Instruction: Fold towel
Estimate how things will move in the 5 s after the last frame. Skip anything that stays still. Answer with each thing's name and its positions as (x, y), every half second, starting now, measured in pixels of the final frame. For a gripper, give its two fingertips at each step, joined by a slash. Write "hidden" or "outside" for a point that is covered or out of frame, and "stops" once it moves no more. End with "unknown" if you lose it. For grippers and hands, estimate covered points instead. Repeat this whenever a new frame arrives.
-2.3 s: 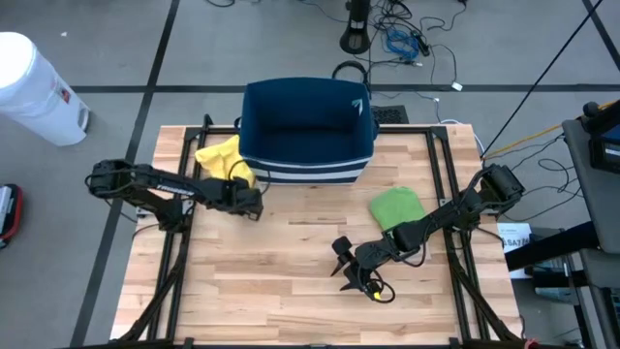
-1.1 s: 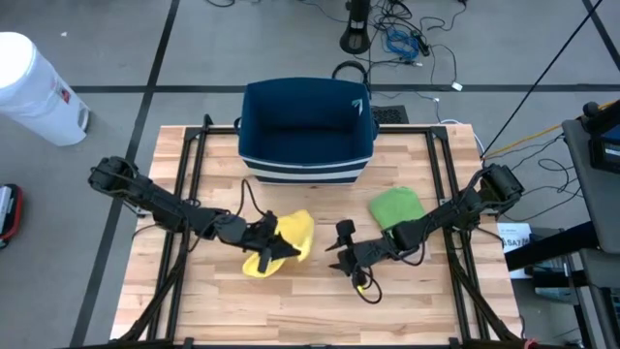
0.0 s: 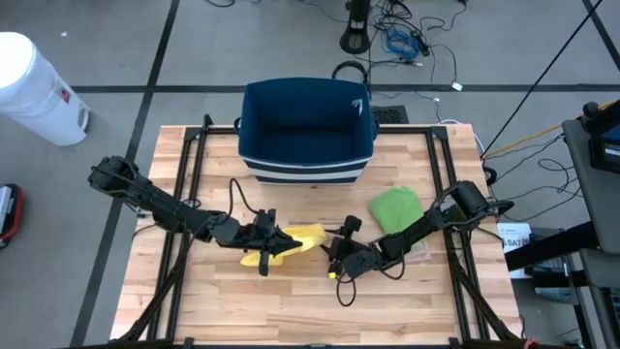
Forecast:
yellow towel: (285, 244) (285, 243) (292, 242) (318, 257) (308, 292) (280, 263) (282, 256) (284, 249) (286, 242) stops
robot's left gripper: (302, 244)/(302, 244) (302, 246)/(302, 246) (301, 248)/(301, 248) (294, 258)/(294, 258) (281, 277)/(281, 277) (300, 239)/(300, 240) (303, 216)/(303, 216) (303, 208)/(303, 208) stops
robot's right gripper: (320, 241)/(325, 229) (323, 230)/(324, 227) (325, 231)/(325, 230) (351, 248)/(351, 248) (381, 268)/(381, 268) (359, 266)/(358, 263) (325, 272)/(323, 263) (314, 260)/(314, 252) (310, 256)/(310, 249) (311, 271)/(309, 263) (307, 257)/(306, 249)

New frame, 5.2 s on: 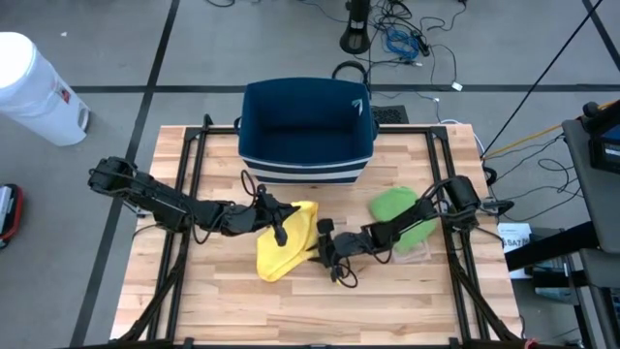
yellow towel: (287, 240) (287, 241) (288, 242) (290, 243) (311, 247) (335, 263) (335, 272) (338, 255) (339, 242) (337, 236) (335, 236)
robot's left gripper: (300, 206)/(300, 207) (300, 207)/(300, 207) (299, 207)/(299, 207) (299, 207)/(299, 207) (304, 205)/(304, 205) (300, 243)/(300, 243) (301, 239)/(301, 239) (317, 218)/(317, 218) (317, 214)/(317, 219) (311, 197)/(315, 207) (315, 211)/(317, 221)
robot's right gripper: (308, 257)/(307, 250) (312, 252)/(311, 248) (309, 257)/(309, 255) (309, 257)/(309, 257) (325, 263)/(325, 263) (373, 290)/(373, 290) (373, 298)/(373, 298) (357, 278)/(357, 278) (368, 248)/(366, 243) (368, 249)/(366, 237) (362, 283)/(358, 272)

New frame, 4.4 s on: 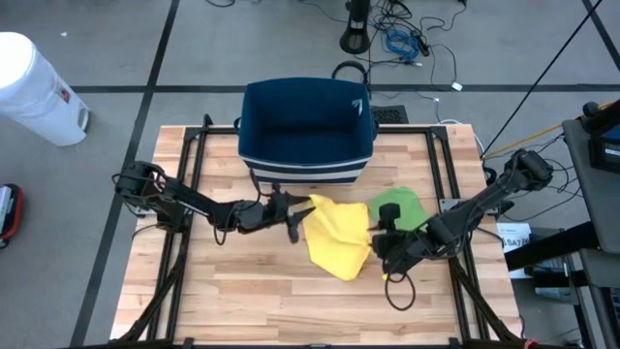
yellow towel: (337, 236) (335, 237) (335, 236) (335, 236) (333, 230) (332, 228) (332, 227) (333, 221) (338, 215) (342, 214) (347, 214)
robot's left gripper: (312, 199)/(316, 209) (313, 202)/(316, 212) (311, 237)/(311, 248) (309, 241)/(308, 252) (311, 246)/(310, 257) (320, 238)/(321, 250) (329, 236)/(331, 247) (330, 221)/(334, 232) (320, 203)/(325, 211) (317, 200)/(322, 208) (326, 206)/(331, 215)
robot's right gripper: (369, 242)/(369, 229) (365, 281)/(360, 270) (353, 284)/(349, 274) (351, 280)/(351, 279) (343, 259)/(343, 259) (344, 244)/(344, 244) (343, 239)/(343, 239) (350, 228)/(350, 228) (368, 211)/(368, 211) (371, 205)/(371, 205) (371, 211)/(371, 211)

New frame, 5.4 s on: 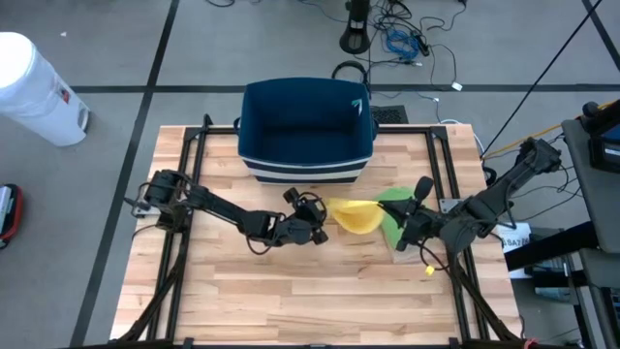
yellow towel: (355, 214) (356, 215) (357, 216) (349, 225) (344, 258) (335, 262) (330, 250) (332, 251) (345, 261) (345, 282) (332, 281)
robot's left gripper: (322, 199)/(328, 208) (323, 202)/(325, 208) (318, 204)/(321, 209) (316, 206)/(316, 206) (295, 240)/(295, 240) (299, 230)/(299, 230) (308, 220)/(308, 220) (304, 211)/(304, 211) (307, 232)/(307, 232) (293, 274)/(293, 274) (303, 240)/(303, 240)
robot's right gripper: (379, 203)/(379, 203) (380, 202)/(380, 202) (380, 202)/(380, 202) (377, 218)/(377, 218) (406, 271)/(406, 271) (390, 254)/(390, 254) (367, 241)/(367, 241) (365, 237)/(365, 237) (387, 264)/(387, 264) (412, 293)/(412, 293) (377, 255)/(377, 255)

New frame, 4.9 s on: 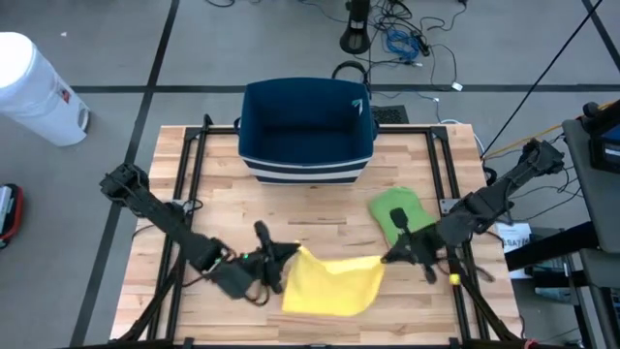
yellow towel: (332, 284) (330, 267) (329, 262) (330, 265) (330, 268) stops
robot's left gripper: (301, 247)/(301, 247) (307, 229)/(307, 229) (306, 231)/(306, 231) (302, 252)/(302, 252) (300, 251)/(300, 251) (300, 251)/(300, 251) (298, 255)/(298, 255) (299, 260)/(299, 260) (298, 258)/(296, 262) (296, 261)/(294, 268) (287, 260)/(285, 268)
robot's right gripper: (383, 263)/(383, 263) (363, 244)/(363, 244) (364, 249)/(364, 249) (374, 273)/(374, 273) (370, 279)/(370, 279) (372, 293)/(372, 293) (369, 296)/(369, 296) (369, 300)/(367, 299) (368, 300)/(362, 294) (364, 295)/(358, 289) (361, 291)/(355, 285)

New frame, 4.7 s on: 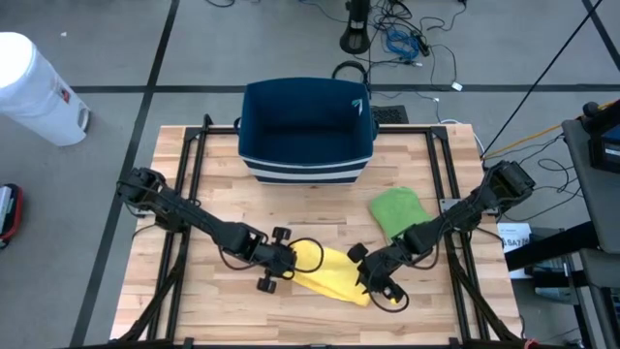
robot's left gripper: (292, 261)/(290, 269) (286, 250)/(285, 258) (293, 242)/(294, 249) (295, 248)/(297, 255) (299, 245)/(300, 250) (298, 247)/(298, 247) (302, 242)/(302, 242) (298, 230)/(298, 230) (299, 234)/(298, 238) (305, 232)/(304, 241) (307, 256)/(304, 265)

